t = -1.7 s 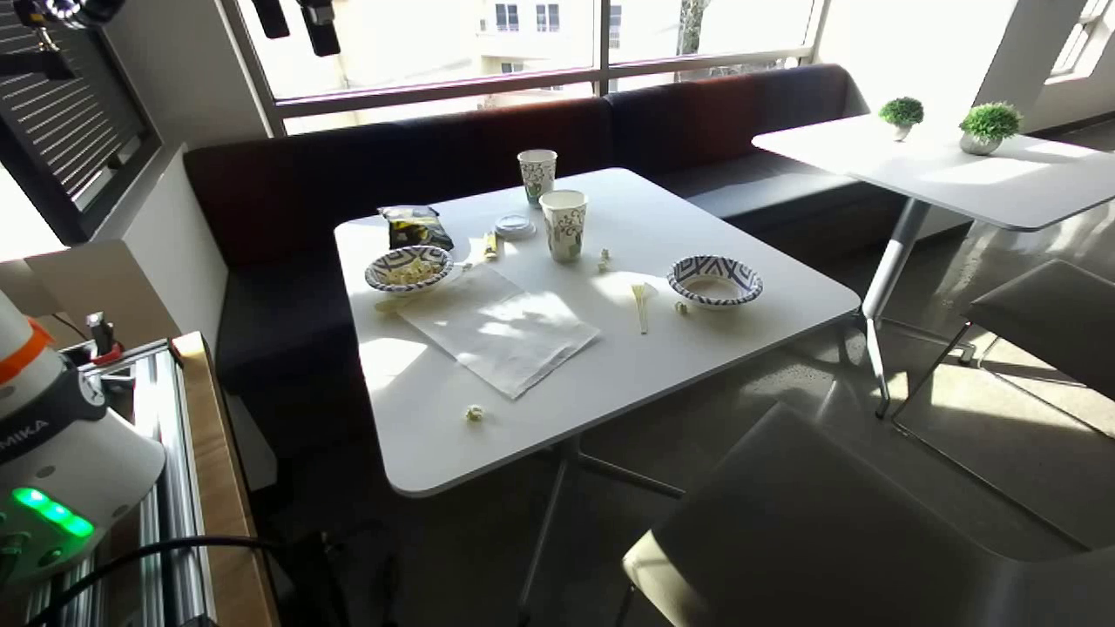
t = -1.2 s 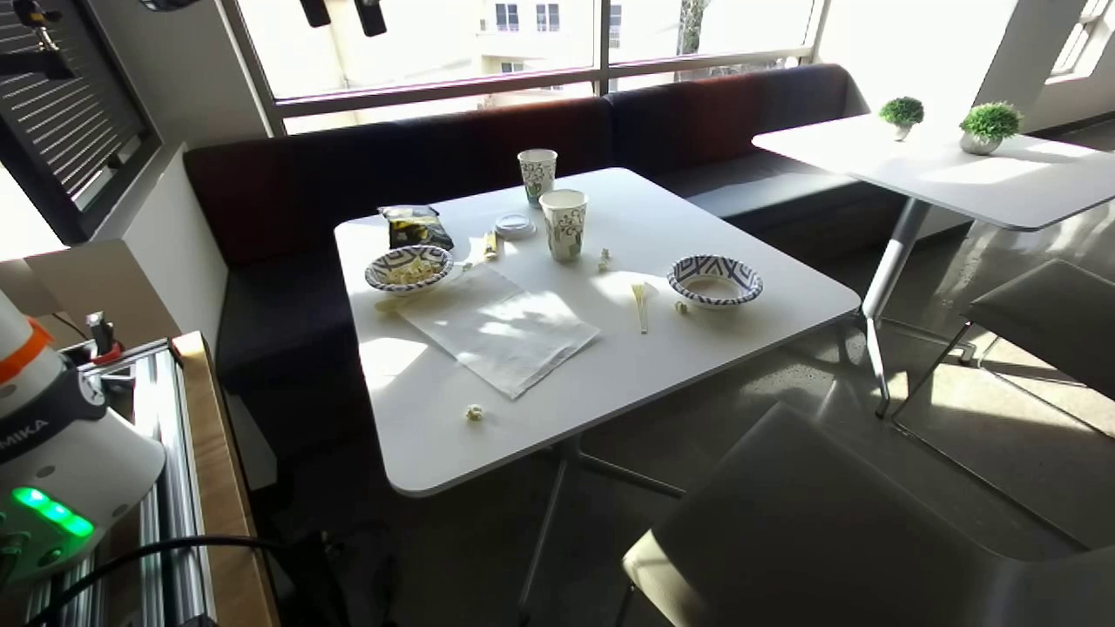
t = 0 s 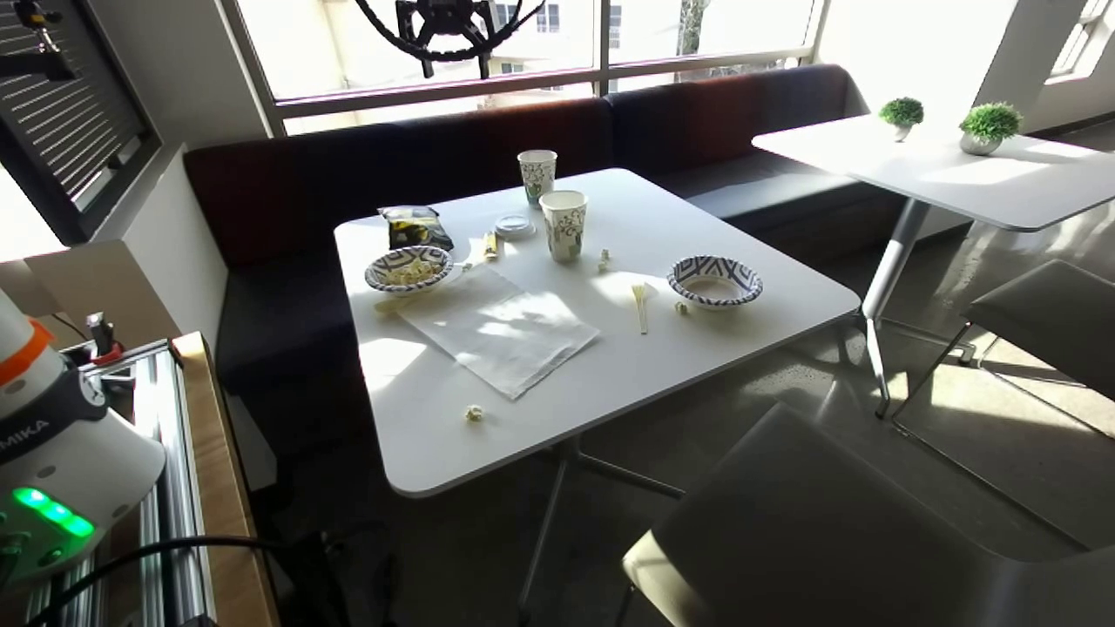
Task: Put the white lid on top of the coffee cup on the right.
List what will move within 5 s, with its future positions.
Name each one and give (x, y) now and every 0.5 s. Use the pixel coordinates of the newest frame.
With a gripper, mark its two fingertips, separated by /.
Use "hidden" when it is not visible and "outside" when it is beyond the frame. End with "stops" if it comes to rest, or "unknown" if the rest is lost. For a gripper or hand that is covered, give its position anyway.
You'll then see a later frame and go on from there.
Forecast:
gripper: (485, 78)/(434, 78) (485, 76)/(433, 75) (487, 116)/(442, 109) (504, 152)/(468, 141) (513, 172)/(481, 159) (512, 190)/(486, 178) (527, 206)/(502, 197) (528, 205)/(502, 197) (529, 211)/(503, 203) (531, 218)/(504, 209) (532, 222)/(505, 213)

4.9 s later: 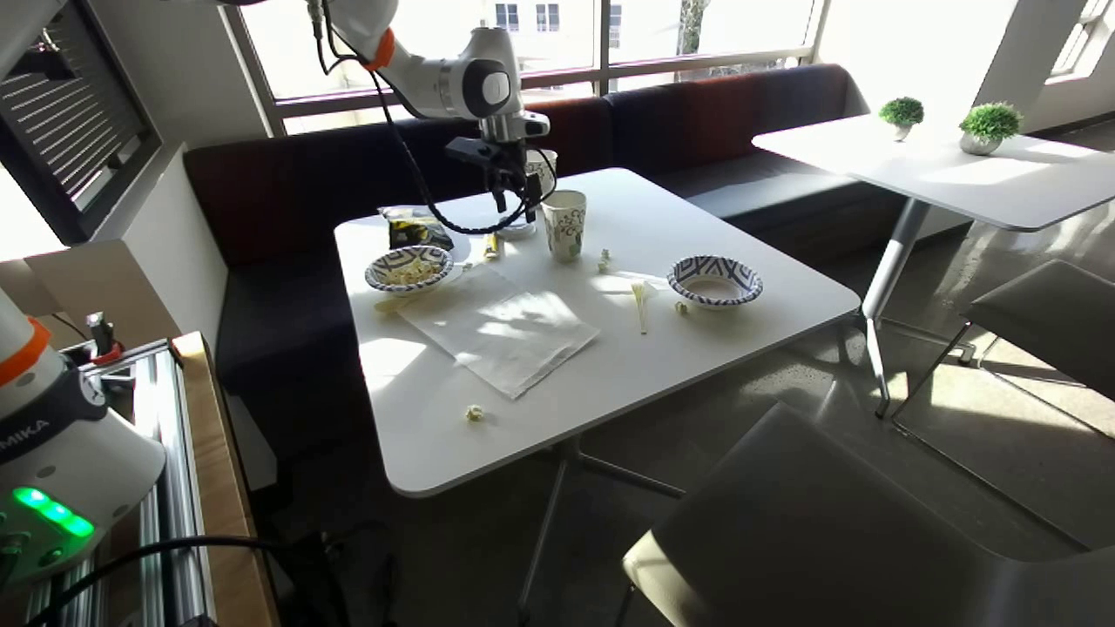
white plastic lid: (514, 226) (514, 226) (514, 226) (513, 225) (508, 214) (497, 181) (499, 168) (507, 165) (531, 164) (548, 172) (556, 179)
gripper: (532, 221)/(505, 212) (533, 223)/(505, 215) (533, 226)/(505, 216) (532, 226)/(509, 218) (527, 212)/(504, 205) (515, 179)/(495, 174) (524, 161)/(508, 159) (522, 162)/(506, 159) (557, 162)/(542, 154) (565, 175)/(550, 162) (575, 182)/(560, 169)

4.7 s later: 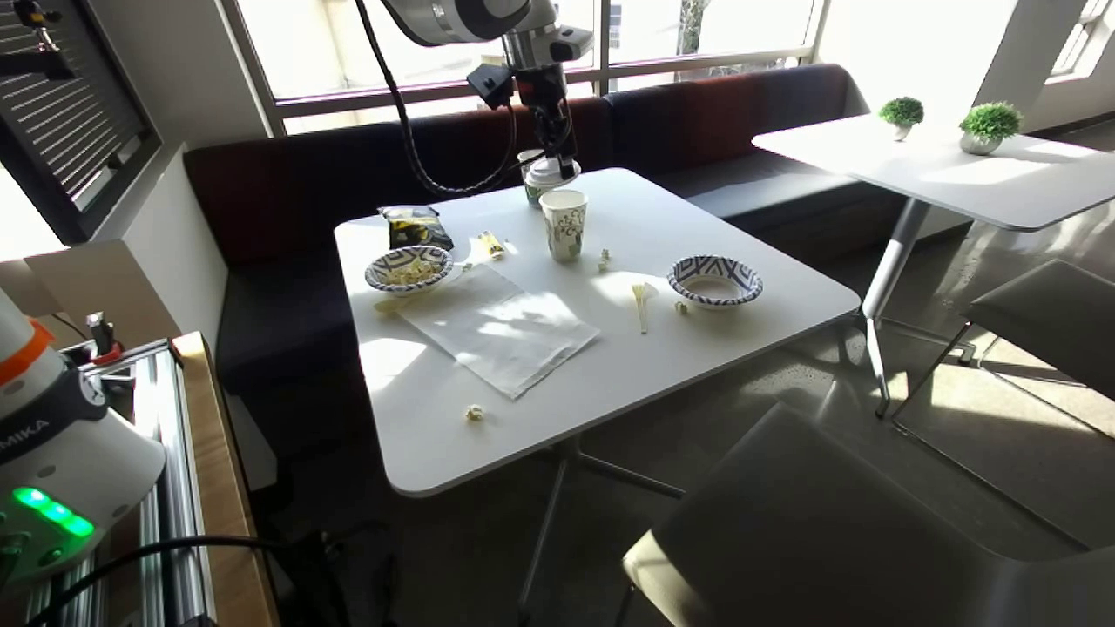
white plastic lid: (552, 174) (558, 182) (560, 189) (562, 193) (564, 195) (564, 197) (562, 197) (565, 190) (569, 181) (568, 174) (565, 172)
gripper: (570, 177)/(555, 163) (576, 185)/(561, 171) (579, 192)/(563, 178) (580, 197)/(564, 184) (583, 199)/(567, 185) (583, 200)/(568, 187) (580, 203)/(565, 190) (581, 201)/(567, 189) (581, 197)/(571, 189) (581, 189)/(571, 181) (580, 182)/(569, 174)

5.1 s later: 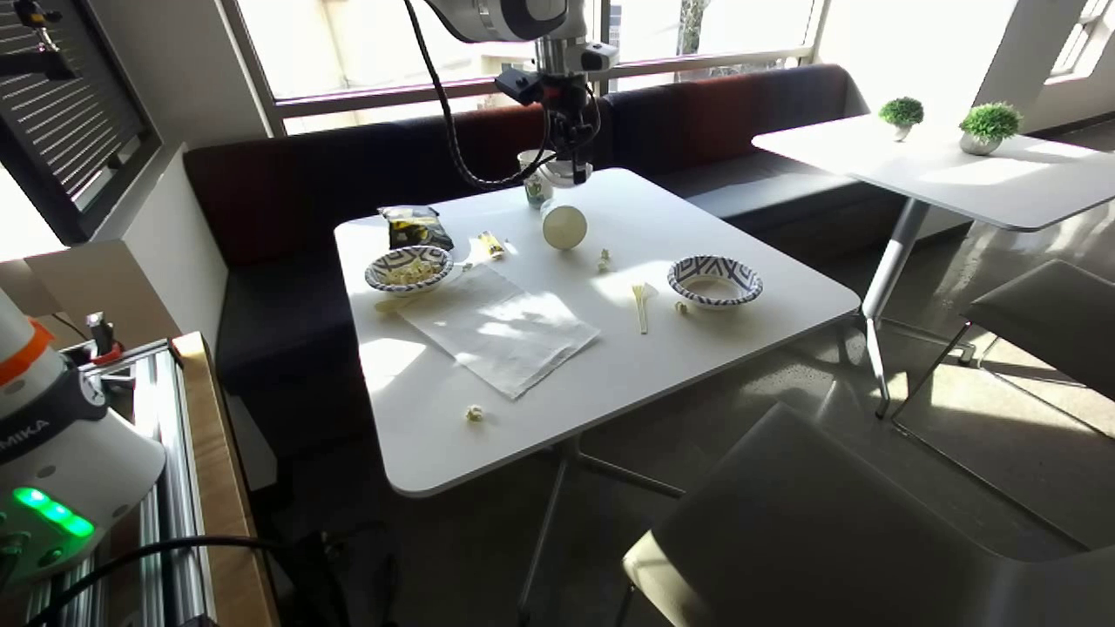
white plastic lid: (564, 172) (537, 242) (529, 269) stops
patterned paper coffee cup: (563, 225) (564, 223) (564, 223) (562, 223) (560, 223) (560, 222) (559, 216) (560, 203) (560, 200) (563, 204) (571, 212)
gripper: (581, 182)/(567, 173) (583, 184)/(564, 170) (582, 185)/(563, 171) (574, 188)/(554, 170) (567, 206)/(548, 179) (567, 218)/(550, 187) (563, 210)/(555, 192) (558, 185)/(557, 183) (557, 176)/(556, 175) (553, 181)/(551, 180) (564, 192)/(562, 192)

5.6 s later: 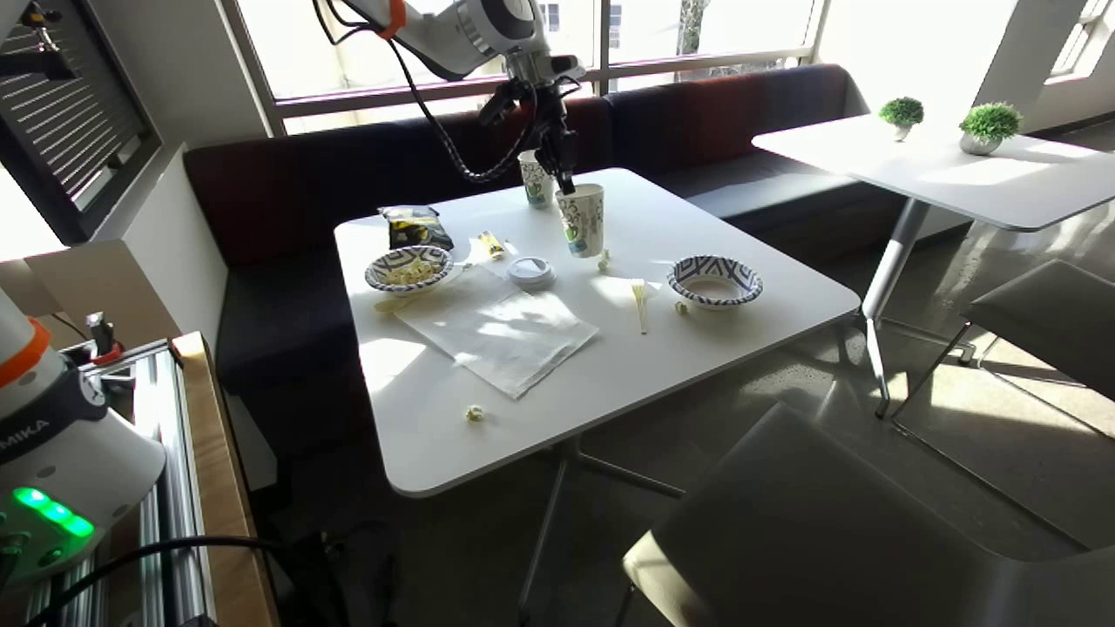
gripper: (572, 193)/(571, 193) (566, 191)/(565, 192) (573, 197)/(570, 197) (577, 177)/(564, 176) (531, 160)/(513, 153) (510, 206)/(501, 193) (517, 267)/(513, 247) (530, 257)/(518, 237) (544, 250)/(514, 235) (547, 254)/(504, 243) (560, 265)/(514, 257)

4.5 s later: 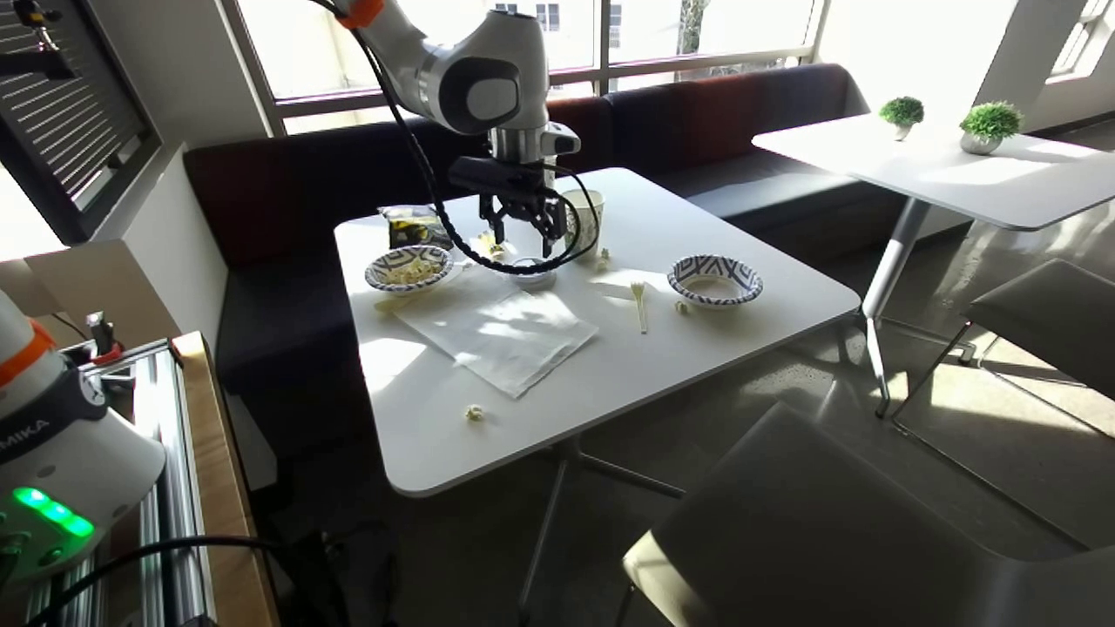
white plastic lid: (531, 273) (531, 273) (531, 273) (531, 273) (531, 273) (531, 273) (529, 268) (528, 254) (526, 241) (521, 228) (514, 209)
gripper: (547, 255)/(503, 244) (561, 265)/(515, 257) (556, 265)/(512, 255) (548, 265)/(509, 254) (552, 266)/(513, 257) (551, 272)/(512, 263) (549, 274)/(516, 266) (546, 266)/(529, 262) (546, 251)/(541, 250) (535, 239)/(533, 238) (525, 209)/(523, 209)

